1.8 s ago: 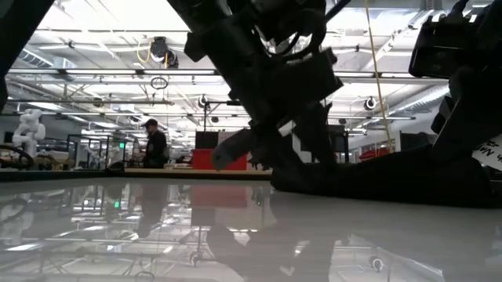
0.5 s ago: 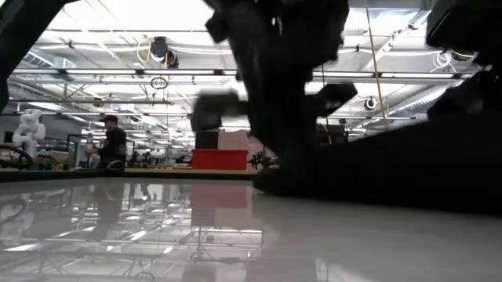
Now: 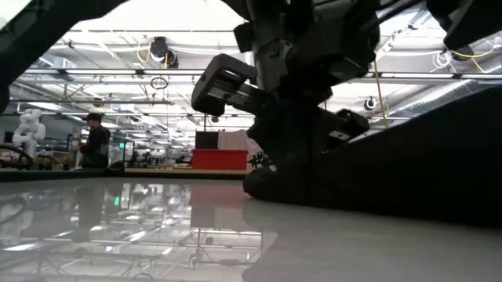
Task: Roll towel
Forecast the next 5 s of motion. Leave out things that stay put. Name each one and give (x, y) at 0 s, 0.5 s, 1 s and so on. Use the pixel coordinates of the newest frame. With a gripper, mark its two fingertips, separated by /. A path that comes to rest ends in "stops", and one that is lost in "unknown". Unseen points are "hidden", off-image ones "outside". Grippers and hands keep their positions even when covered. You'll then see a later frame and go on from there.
dark rolled towel: (400, 169) (386, 174) (366, 179) (333, 180) (342, 179) (340, 179) (332, 181) (364, 183) (381, 186) (386, 183) (389, 177)
robot's left gripper: (305, 203)/(303, 203) (309, 200)/(308, 200) (279, 204)/(277, 204) (270, 201)/(268, 199) (301, 197)/(301, 195) (291, 202)/(292, 199) (268, 202)/(267, 199) (306, 144)/(296, 129) (298, 145)/(271, 154) (282, 169)/(258, 191) (297, 184)/(277, 200)
robot's right gripper: outside/(452, 42) outside outside (451, 189)/(447, 184) outside/(459, 116) (396, 166)/(382, 141) (418, 186)/(416, 185) (469, 187)/(469, 186) (489, 195)/(488, 195) (500, 195)/(500, 195) outside

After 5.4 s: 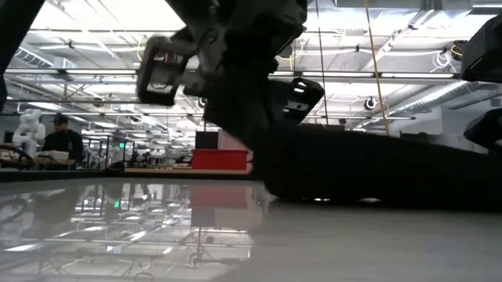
dark rolled towel: (391, 172) (384, 178) (384, 178) (388, 173) (386, 174) (391, 168) (396, 163) (388, 166) (390, 174) (393, 176) (396, 178)
robot's left gripper: (280, 164)/(277, 164) (262, 190)/(260, 188) (289, 175)/(288, 174) (299, 166)/(298, 164) (295, 164)/(294, 161) (300, 147)/(281, 121) (344, 107)/(322, 127) (379, 95)/(361, 119) (374, 146)/(364, 166) (373, 196)/(360, 214) (359, 203)/(347, 214)
robot's right gripper: outside outside outside outside/(457, 151) outside outside outside (476, 155)/(476, 155) (458, 154)/(458, 155) (453, 160)/(451, 165) (445, 68)/(420, 99)

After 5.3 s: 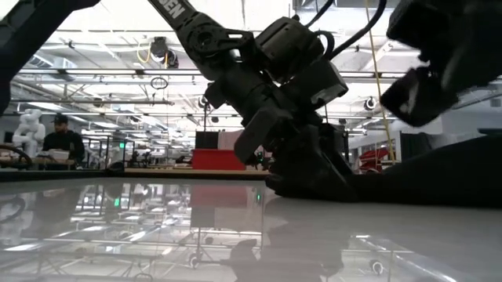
dark rolled towel: (398, 179) (388, 180) (378, 182) (367, 184) (347, 186) (332, 185) (316, 181) (309, 179) stops
robot's left gripper: (352, 203)/(341, 212) (342, 208)/(329, 214) (306, 179)/(291, 186) (324, 128)/(314, 132) (298, 183)/(293, 191) (279, 191)/(271, 197) (275, 178)/(267, 183) (278, 110)/(271, 111) (237, 34)/(230, 28) (179, 62)/(172, 52) (148, 114)/(143, 105)
robot's right gripper: (443, 86)/(414, 109) (459, 207)/(443, 210) (431, 205)/(422, 210) (399, 198)/(393, 202) (367, 185)/(364, 189) (368, 180)/(361, 187) (373, 161)/(365, 170) (369, 92)/(360, 102) (423, 28)/(407, 41) (454, 9)/(434, 23) (453, 53)/(433, 62)

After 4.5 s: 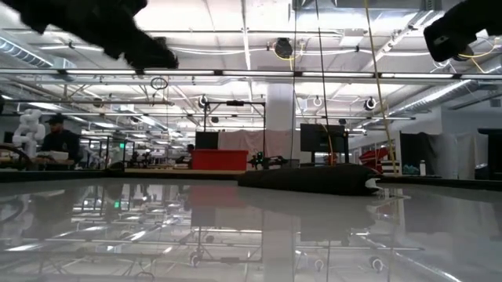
robot's left gripper: (179, 62)/(172, 52) (148, 114)/(143, 105) (144, 122)/(141, 114) (143, 125)/(141, 119) stops
robot's right gripper: (454, 9)/(434, 23) (453, 53)/(433, 62) (456, 57)/(435, 65) stops

